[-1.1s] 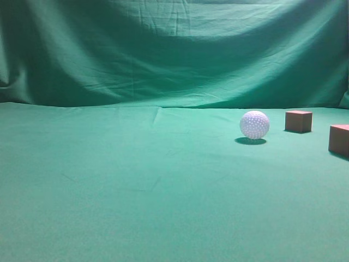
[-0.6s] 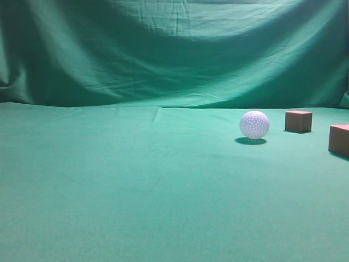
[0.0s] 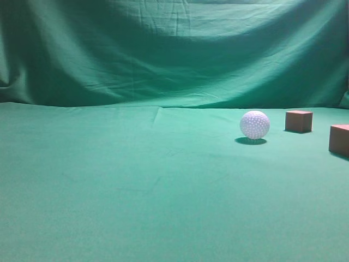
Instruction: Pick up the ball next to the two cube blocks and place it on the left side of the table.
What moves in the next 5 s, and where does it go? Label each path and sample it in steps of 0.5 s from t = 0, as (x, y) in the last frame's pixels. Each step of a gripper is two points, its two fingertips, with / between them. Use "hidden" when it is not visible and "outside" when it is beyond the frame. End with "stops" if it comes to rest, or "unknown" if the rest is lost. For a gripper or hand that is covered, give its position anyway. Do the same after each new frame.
white dimpled ball: (255, 125) (255, 125) (255, 125) (255, 125) (249, 118) (226, 90) (203, 61) hidden hidden hidden (0, 119)
robot's right gripper: outside outside outside (345, 21)/(345, 21) (238, 88)/(264, 91) (234, 130)/(249, 130) (188, 67)/(203, 70) (32, 33)/(54, 40) outside outside (15, 14)/(31, 18)

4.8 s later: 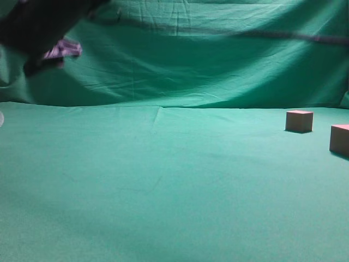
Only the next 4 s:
robot's right gripper: outside/(10, 74) outside outside stops

